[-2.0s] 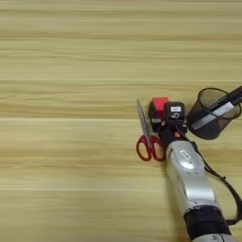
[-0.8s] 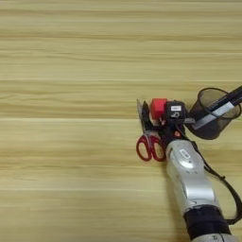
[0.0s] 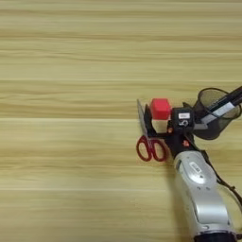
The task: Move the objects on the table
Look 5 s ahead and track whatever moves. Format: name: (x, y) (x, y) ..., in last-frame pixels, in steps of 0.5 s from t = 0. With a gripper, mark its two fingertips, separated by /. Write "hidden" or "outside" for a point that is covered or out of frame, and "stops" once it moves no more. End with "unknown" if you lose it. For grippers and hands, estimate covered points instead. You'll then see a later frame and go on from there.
red-handled scissors: (149, 134) (149, 134) (149, 134) (149, 134) (147, 134) (137, 133) (131, 132) (124, 132) (118, 131) (116, 131) (116, 131)
robot gripper: (146, 104)/(183, 102) (153, 123)/(191, 121) (171, 128)/(201, 129) (178, 136)/(196, 137) (163, 135)/(169, 133) (148, 128)/(151, 127) (139, 124)/(142, 123) (130, 121)/(133, 120) (121, 119)/(125, 118) (120, 118)/(124, 117) (124, 113)/(132, 110)

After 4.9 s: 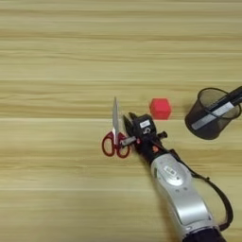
red cube: (160, 109) (160, 109) (160, 109) (160, 109) (160, 109) (160, 109) (160, 109) (157, 109) (149, 110) (141, 110) (138, 110)
robot gripper: (123, 115)/(129, 112) (125, 106)/(141, 100) (130, 96)/(158, 88) (137, 91)/(172, 85) (139, 96)/(173, 93) (140, 99)/(173, 97) (139, 101)/(170, 100) (137, 101)/(165, 99) (133, 102)/(157, 100) (128, 103)/(149, 101) (123, 104)/(146, 101)

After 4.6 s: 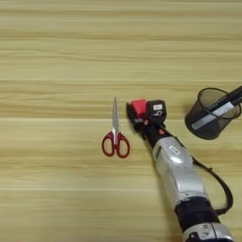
robot gripper: (127, 103)/(148, 101) (122, 104)/(146, 101) (117, 105)/(144, 101) (113, 104)/(143, 99) (113, 97)/(146, 89) (121, 84)/(158, 75) (137, 67)/(180, 60) outside outside outside outside

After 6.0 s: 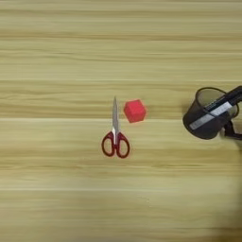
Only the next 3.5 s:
black mesh pen holder with pens: (210, 113) (195, 111) (182, 111) (181, 111) (181, 111) (180, 111) (173, 110) (172, 110)
robot gripper: (221, 110)/(240, 106) (208, 107)/(240, 102) (195, 112)/(227, 101) (197, 114)/(229, 105) (205, 110)/(239, 107) (195, 108)/(229, 102) (189, 109)/(222, 102) (199, 109)/(234, 107)

